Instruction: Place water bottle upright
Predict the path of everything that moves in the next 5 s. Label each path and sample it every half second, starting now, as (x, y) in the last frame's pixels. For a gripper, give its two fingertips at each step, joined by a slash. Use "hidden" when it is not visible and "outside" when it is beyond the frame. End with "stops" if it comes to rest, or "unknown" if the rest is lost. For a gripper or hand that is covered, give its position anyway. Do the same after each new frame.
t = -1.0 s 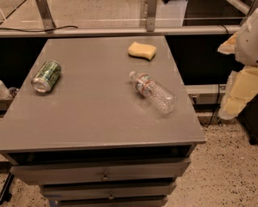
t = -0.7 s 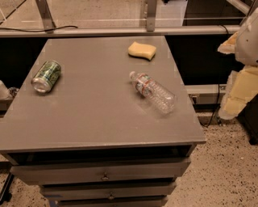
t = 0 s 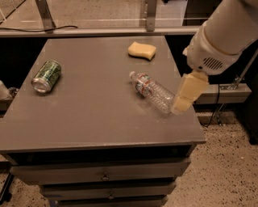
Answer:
clear plastic water bottle: (154, 92) (154, 92) (154, 92) (154, 91) (156, 88) (157, 84) (148, 74) (139, 63) (133, 55) (130, 49) (131, 50)
robot gripper with yellow fingers: (175, 111)/(185, 53) (141, 110)/(158, 63) (131, 104)/(148, 68) (131, 97)/(146, 70) (134, 92)/(147, 70) (138, 86)/(148, 71) (127, 73)/(136, 60) (120, 59)/(128, 46) (116, 49)/(123, 37) (115, 42)/(124, 31) (116, 43)/(125, 31)

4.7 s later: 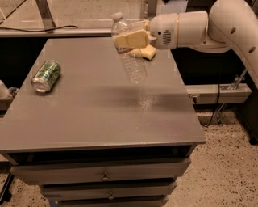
clear plastic water bottle: (129, 49) (132, 50) (137, 54) (143, 59) (147, 62) (151, 66) (154, 69) (155, 71) stops
robot gripper with yellow fingers: (114, 41)/(123, 30) (118, 43)/(127, 32) (125, 48)/(133, 36) (133, 54)/(141, 41) (139, 57)/(147, 44) (145, 61)/(153, 47) (147, 65)/(157, 51) (150, 70)/(159, 51) (154, 81)/(161, 46) (162, 82)/(168, 40) (191, 62)/(203, 19)

